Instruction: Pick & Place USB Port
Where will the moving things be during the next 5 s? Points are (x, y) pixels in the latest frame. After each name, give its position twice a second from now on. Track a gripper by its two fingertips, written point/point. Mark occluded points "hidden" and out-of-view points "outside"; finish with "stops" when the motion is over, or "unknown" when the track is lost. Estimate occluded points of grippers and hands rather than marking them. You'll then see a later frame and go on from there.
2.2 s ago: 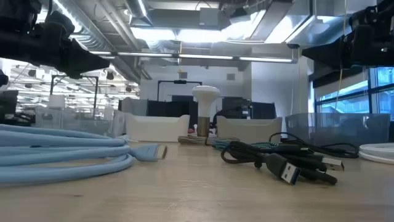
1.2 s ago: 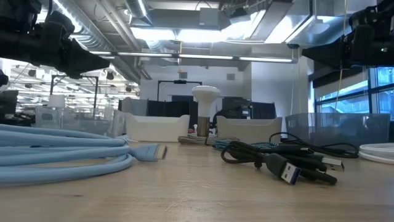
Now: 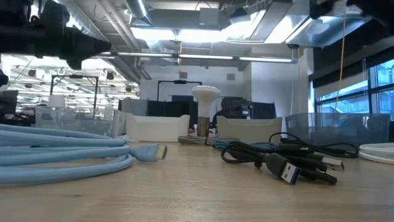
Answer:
grey bundled cable: (208, 141) (208, 141) (208, 141) (208, 141) (208, 141) (208, 141) (209, 138) (211, 115) (187, 51) (183, 33) (178, 16)
robot's left gripper: (111, 45)/(111, 44) (108, 31)/(107, 28) (103, 17)/(101, 15) (103, 18)/(101, 15) (103, 18)/(101, 15) (103, 18)/(101, 15) (103, 19)/(101, 16) (103, 20)/(102, 18) (106, 29)/(103, 25) (119, 20)/(108, 3) (150, 3)/outside
robot's right gripper: outside (230, 39)/(230, 40) (214, 96)/(215, 96) (209, 125)/(210, 125) (211, 136)/(213, 134) (211, 137)/(214, 136) (215, 150)/(216, 150) (221, 120)/(221, 120) (178, 33)/(178, 34) (166, 3)/(167, 4) (166, 4)/(167, 4)

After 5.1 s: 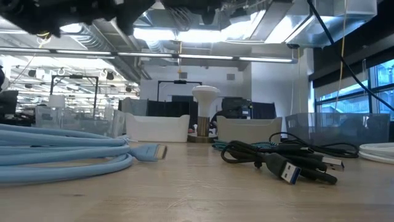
grey bundled cable: (177, 12) (178, 20) (170, 23) (166, 53) (165, 89) (163, 110) (157, 112) (153, 113) hidden hidden hidden
robot's left gripper: outside outside outside (170, 44)/(170, 43) (172, 82)/(172, 82) (170, 110)/(170, 109) (168, 114)/(168, 114) (168, 115)/(172, 111) (171, 74)/(173, 67) (148, 11)/outside outside
robot's right gripper: (167, 6)/(167, 6) (173, 21)/(173, 21) (213, 34)/(215, 37) (259, 60)/(261, 60) (255, 59)/(258, 59) (263, 80)/(265, 78) (265, 85)/(266, 83) (264, 85)/(266, 83) (265, 85)/(267, 83) (274, 88)/(275, 88) (300, 83)/(300, 84)

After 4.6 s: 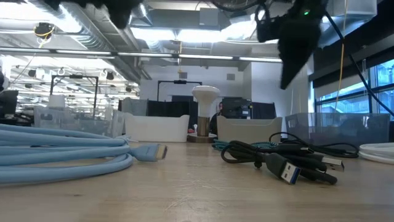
black bundled cable: (315, 147) (315, 147) (315, 147) (286, 113) (264, 88) hidden hidden hidden hidden hidden hidden
robot's right gripper: (286, 88)/(285, 89) (302, 92)/(302, 92) (320, 149)/(320, 147) (299, 135)/(299, 135) (253, 77)/(253, 77) (258, 89)/(258, 89) (254, 124)/(254, 124) (256, 142)/(257, 141) (261, 122)/(263, 121) (284, 80)/(285, 85) (381, 79)/(377, 86)

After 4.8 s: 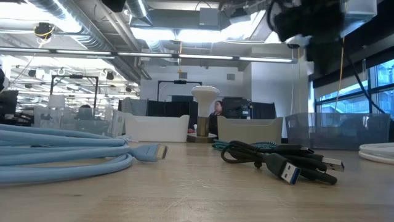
white coiled cable: (380, 153) (380, 153) (380, 153) (361, 112) (341, 71) (331, 63) (331, 97) (332, 118) (336, 125) stops
robot's right gripper: (328, 66)/(327, 75) outside outside (341, 126)/(342, 127) (319, 49)/(319, 49) (312, 66)/(312, 66) (317, 109)/(317, 109) (313, 124)/(314, 124) (314, 127)/(318, 127) (290, 85)/(294, 89) (291, 23)/(289, 37)

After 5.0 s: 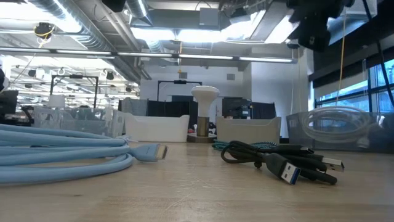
red bundled cable: hidden hidden hidden hidden hidden hidden hidden (101, 118) (94, 75) (91, 87) (88, 116)
robot's left gripper: outside outside outside outside (137, 35)/(132, 25) (115, 107)/(106, 109) (103, 141)/(92, 146) (100, 119)/(99, 120) (96, 73)/(96, 73) (96, 87)/(96, 87) (92, 116)/(92, 116)
robot's right gripper: (291, 23)/(289, 37) outside/(281, 2) outside/(266, 9) (249, 21)/(244, 33) (236, 41)/(237, 41) stops

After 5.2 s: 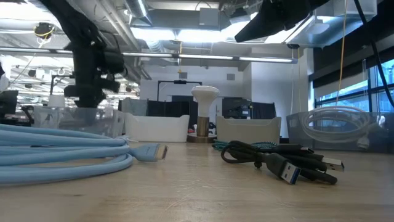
light blue coiled cable: hidden hidden hidden hidden hidden hidden hidden hidden (5, 105) (49, 66) (92, 28)
robot's left gripper: (91, 126)/(91, 126) (83, 133)/(81, 134) (87, 106)/(87, 106) (85, 86)/(82, 79) (22, 82)/(2, 69) outside outside outside outside (61, 74)/(59, 74) (126, 33)/(124, 32)

